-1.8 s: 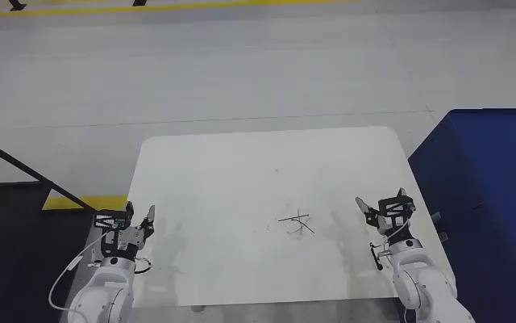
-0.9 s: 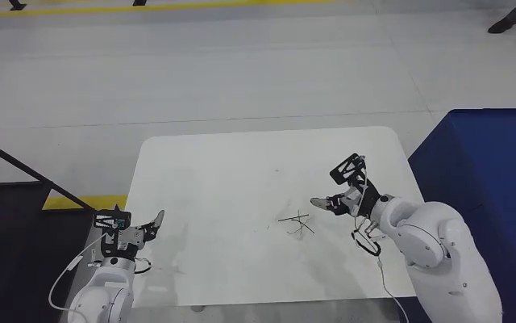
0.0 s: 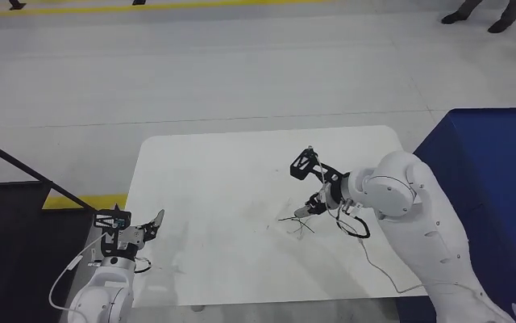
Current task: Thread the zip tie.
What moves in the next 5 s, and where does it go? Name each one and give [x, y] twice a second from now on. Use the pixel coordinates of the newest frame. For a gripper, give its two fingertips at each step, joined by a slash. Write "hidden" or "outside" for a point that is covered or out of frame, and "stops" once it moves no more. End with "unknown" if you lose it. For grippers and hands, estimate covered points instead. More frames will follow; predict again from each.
curved black zip tie: [303, 224] [303, 224] [303, 224] [303, 224] [303, 224] [299, 220] [289, 223] [278, 226] [273, 229] [262, 255] [261, 256]
robot's left gripper: [115, 206]/[167, 211] [115, 206]/[167, 211] [115, 206]/[167, 211] [115, 206]/[167, 211] [115, 206]/[167, 211] [115, 206]/[167, 211] [115, 206]/[167, 211] [181, 245]/[210, 258] [218, 283]/[214, 250] [234, 250]/[225, 246] [235, 247]/[236, 252]
robot's right gripper: [295, 217]/[322, 181] [291, 229]/[313, 190] [289, 233]/[306, 199] [296, 229]/[299, 220] [294, 226]/[296, 221] [290, 221]/[290, 221] [283, 226]/[283, 226] [264, 228]/[264, 228] [260, 233]/[260, 232] [248, 264]/[247, 263] [248, 257]/[248, 257]

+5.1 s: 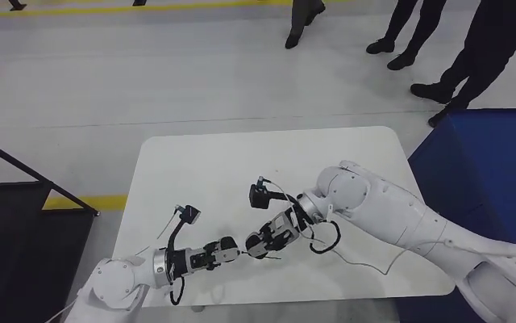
curved black zip tie: [261, 255] [262, 253] [262, 253] [260, 248] [255, 242] [241, 228] [251, 235] [260, 242] [260, 238] [259, 235] [259, 233]
robot's left gripper: [236, 246]/[238, 253] [245, 250]/[247, 254] [250, 249]/[250, 251] [250, 249]/[250, 249] [243, 238]/[243, 238] [227, 237]/[227, 238] [227, 221]/[227, 222] [254, 248]/[254, 249] [252, 248]/[253, 249] [238, 251]/[239, 252] [248, 243]/[248, 244]
robot's right gripper: [249, 256]/[249, 256] [249, 253]/[249, 253] [249, 254]/[249, 254] [252, 252]/[251, 247] [265, 245]/[253, 229] [317, 195]/[285, 227] [298, 189]/[283, 245] [275, 196]/[268, 243] [260, 226]/[260, 245] [279, 214]/[273, 223] [286, 231]/[271, 237]

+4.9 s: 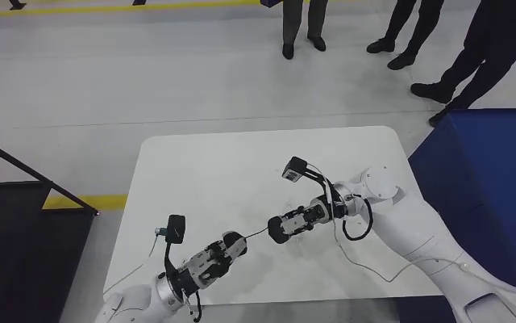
curved black zip tie: [259, 232] [261, 240] [268, 240] [273, 238] [275, 240] [287, 222] [307, 205] [352, 191] [361, 188] [361, 188] [376, 202]
robot's left gripper: [247, 239]/[247, 240] [247, 246]/[247, 246] [258, 247]/[258, 247] [260, 245]/[260, 245] [262, 247]/[262, 247] [253, 241]/[247, 246] [236, 235]/[218, 243] [236, 235]/[218, 243] [282, 221]/[305, 262] [306, 194]/[346, 232] [306, 194]/[346, 232]
robot's right gripper: [285, 230]/[271, 235] [270, 234]/[264, 238] [263, 241]/[260, 243] [262, 242]/[261, 243] [262, 245]/[261, 245] [268, 232]/[267, 232] [289, 209]/[288, 209] [353, 185]/[352, 186] [352, 185]/[352, 185] [352, 185]/[352, 185] [369, 205]/[369, 205]

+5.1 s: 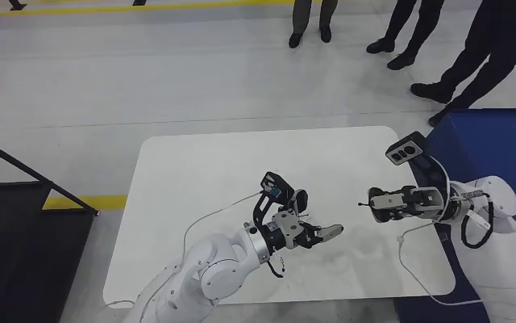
curved black zip tie: [380, 206] [361, 242] [325, 260] [307, 286] [315, 285] [323, 283] [335, 286] [348, 291] [335, 285] [337, 196] [365, 161]
robot's right gripper: [370, 205]/[369, 205] [343, 253]/[342, 253] [316, 258]/[315, 257] [287, 313]/[286, 311] [259, 302]/[258, 300] [298, 314]/[296, 314] [308, 314]/[306, 314] outside outside/[326, 321] [316, 163]/[315, 163] [368, 160]/[368, 161]

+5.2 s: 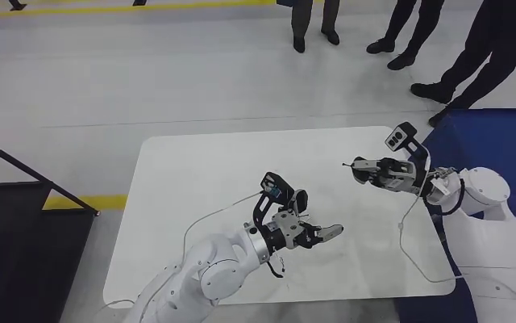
curved black zip tie: [360, 168] [360, 168] [360, 168] [360, 168] [360, 168] [360, 168] [360, 168] [360, 168] [360, 168] [360, 168] [374, 162]
straight black zip tie: [293, 217] hidden hidden hidden hidden [293, 217] [293, 217] [293, 217] hidden [308, 202] [322, 177]
robot's left gripper: [306, 194]/[346, 232] [306, 194]/[346, 232] [299, 179]/[336, 209] [291, 201]/[324, 236] [298, 202]/[315, 220] [292, 208]/[303, 220] [292, 212]/[300, 221] [293, 214]/[299, 221] [298, 219]/[299, 220] [306, 207]/[307, 208] [321, 182]/[321, 182]
robot's right gripper: [351, 165]/[351, 165] [351, 164]/[351, 165] [351, 164]/[351, 165] [351, 164]/[351, 165] [351, 164]/[351, 165] [351, 164]/[351, 165] [351, 164]/[351, 165] [351, 164]/[351, 165] [351, 164]/[351, 165] [351, 164]/[351, 165] [361, 158]/[361, 159]

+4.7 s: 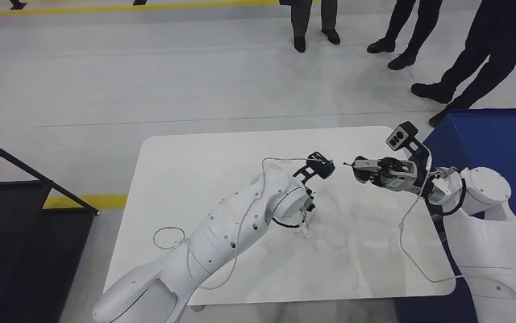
curved black zip tie: [360, 168] [384, 157] [375, 166] [367, 173] [364, 174] [361, 176] [360, 176] [360, 176] [360, 176] [361, 173] [361, 171]
straight black zip tie: [308, 202] [331, 160] [334, 151] [336, 145] [338, 149] [341, 153] [342, 156] [343, 158] [346, 159] [350, 156] [351, 155]
robot's left gripper: [308, 199]/[308, 199] [335, 158]/[336, 158] [340, 148]/[341, 148] [336, 136]/[337, 137] [350, 147]/[351, 148] [346, 147]/[346, 148] [345, 146]/[345, 147] [345, 149]/[345, 150] [346, 153]/[347, 154] [299, 137]/[342, 149] [304, 139]/[355, 172]
robot's right gripper: [351, 164]/[351, 165] [375, 154]/[375, 155] [372, 154]/[371, 154] [359, 169]/[359, 169] [351, 174]/[351, 175] [351, 172]/[350, 172] [351, 172]/[350, 172] [351, 172]/[350, 172] [349, 172]/[349, 172] [352, 170]/[352, 171] [352, 168]/[352, 169]

